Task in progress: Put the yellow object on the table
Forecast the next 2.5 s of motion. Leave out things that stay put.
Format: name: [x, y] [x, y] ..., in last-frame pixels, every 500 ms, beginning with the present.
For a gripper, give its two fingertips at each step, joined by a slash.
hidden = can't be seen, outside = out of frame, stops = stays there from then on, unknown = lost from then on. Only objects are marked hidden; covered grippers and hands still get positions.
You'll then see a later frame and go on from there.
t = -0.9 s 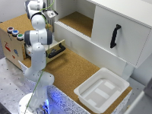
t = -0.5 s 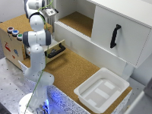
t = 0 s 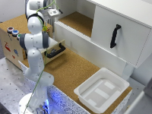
yellow cube: [45, 28] [50, 36] [56, 45] [64, 53] [73, 61] [78, 65]
gripper: [46, 25]/[43, 26] [52, 32]/[49, 33] [58, 42]/[55, 42] [68, 50]/[64, 50] [77, 58]/[74, 57] [82, 66]/[79, 65]

